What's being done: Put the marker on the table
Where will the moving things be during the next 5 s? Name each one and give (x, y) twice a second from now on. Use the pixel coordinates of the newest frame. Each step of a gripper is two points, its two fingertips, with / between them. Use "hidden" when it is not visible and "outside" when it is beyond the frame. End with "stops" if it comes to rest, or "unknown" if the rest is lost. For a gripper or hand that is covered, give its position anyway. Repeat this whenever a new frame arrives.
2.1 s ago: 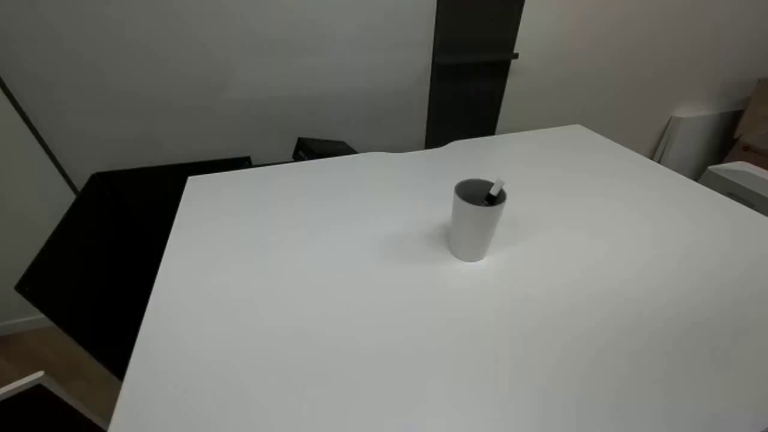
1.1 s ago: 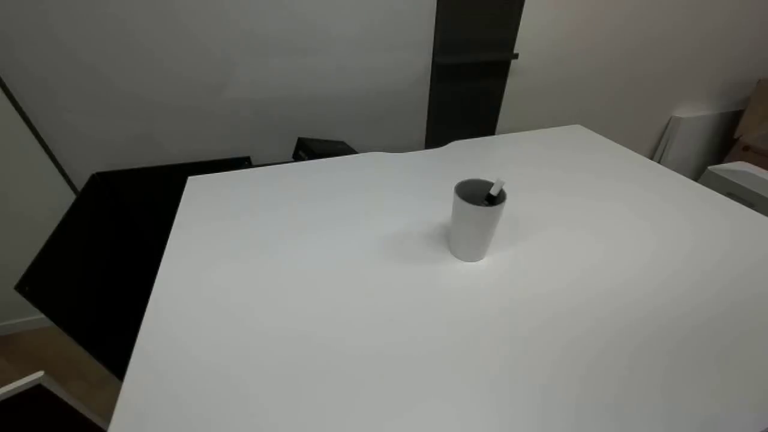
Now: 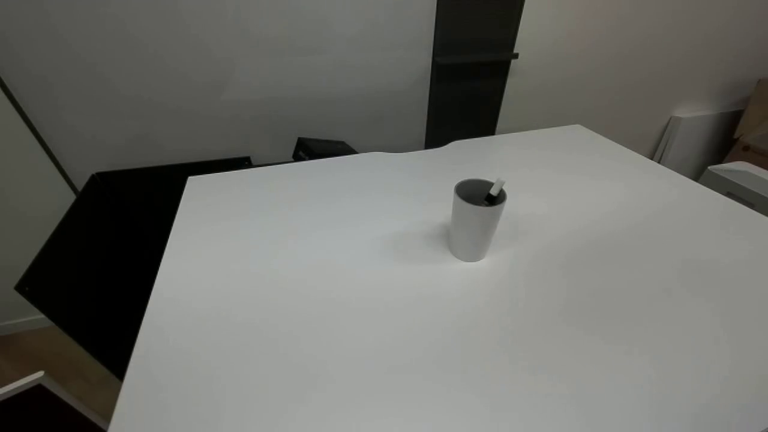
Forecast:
gripper: outside outside (627, 57)/(588, 47) (606, 95)/(568, 89) (602, 93)/(564, 89) (577, 110)/(542, 108) (551, 140)/(517, 137) (520, 160)/(485, 155) (518, 169)/(481, 161) (519, 175)/(481, 167) (519, 177)/(481, 168)

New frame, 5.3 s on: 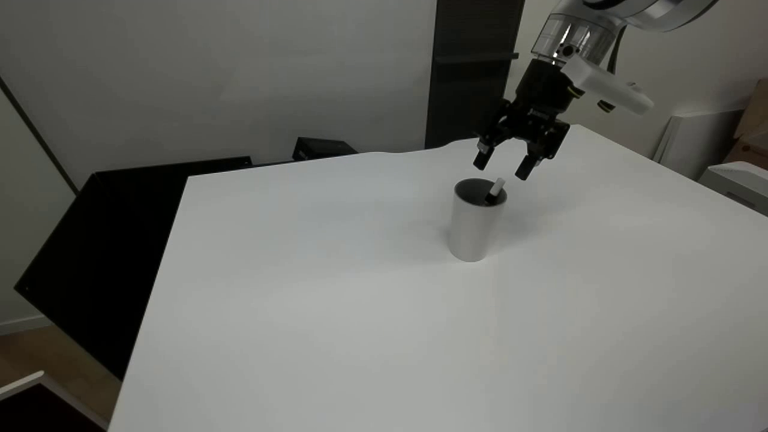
black marker with white cap: (481, 215) (481, 215) (481, 215) (478, 211) (486, 168) (502, 129) (579, 155) (640, 185) (638, 226) (634, 261) (616, 261)
gripper: (519, 178)/(481, 169) (517, 182)/(482, 174) (504, 185)/(487, 182) (499, 183)/(489, 181) (501, 142)/(490, 141) (524, 85)/(512, 84) (605, 82)/(592, 84) (659, 145)/(645, 146) (651, 194)/(637, 195) (639, 220)/(626, 222) (611, 220)/(599, 222)

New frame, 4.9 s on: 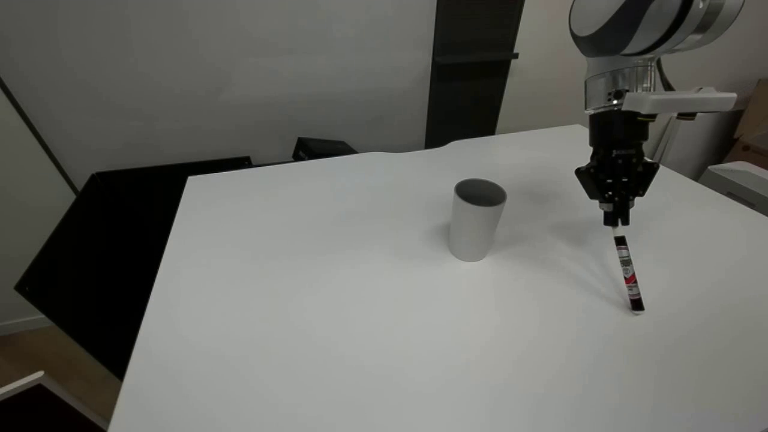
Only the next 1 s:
black marker with white cap: (625, 266) (590, 246) (581, 252)
gripper: (624, 224)/(611, 226) (579, 209)/(567, 212) (572, 190)/(544, 195)

